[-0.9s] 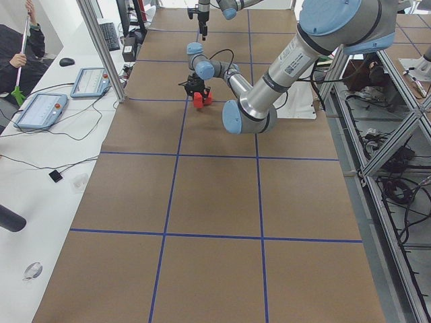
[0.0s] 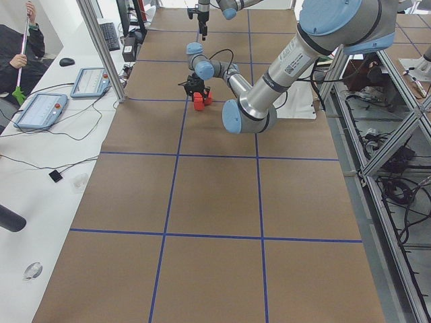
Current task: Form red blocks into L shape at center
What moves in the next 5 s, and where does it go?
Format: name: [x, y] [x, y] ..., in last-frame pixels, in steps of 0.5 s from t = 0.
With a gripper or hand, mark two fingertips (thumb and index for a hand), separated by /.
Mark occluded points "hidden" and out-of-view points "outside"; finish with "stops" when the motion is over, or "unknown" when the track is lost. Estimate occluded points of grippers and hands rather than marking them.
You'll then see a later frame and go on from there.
reacher stick with green handle: [23, 55] [25, 56] [20, 59] [14, 61] [10, 62] [7, 63] stops
hand on the left: [24, 56]/[26, 60] [27, 59]/[29, 62] [22, 59]/[24, 62] [16, 58]/[18, 62] [12, 58]/[14, 61] [9, 57]/[11, 61] stops
hand on the right: [29, 12]/[27, 7] [28, 12]/[25, 7] [23, 12]/[20, 7] [18, 12]/[14, 8] [15, 12]/[11, 8] [13, 13]/[9, 9] [12, 13]/[8, 8] [11, 13]/[7, 8] [11, 13]/[7, 7] [12, 12]/[8, 7] [15, 13]/[12, 8]
robot's left gripper: [203, 103]/[194, 102] [204, 102]/[193, 101] [205, 101]/[191, 98] [199, 104]/[186, 99] [196, 130]/[188, 120] [188, 171]/[190, 155] [177, 225]/[186, 204] [179, 241]/[188, 218] [173, 230]/[180, 207] [180, 236]/[185, 212] [185, 240]/[190, 216]
robot's right gripper: [204, 40]/[201, 34] [204, 40]/[201, 34] [203, 40]/[201, 34] [201, 40]/[198, 34] [199, 40]/[197, 33] [194, 29]/[194, 22] [194, 15]/[195, 9] [203, 5]/[203, 0] [210, 6]/[210, 1] [213, 5]/[214, 1] [213, 7]/[213, 3]

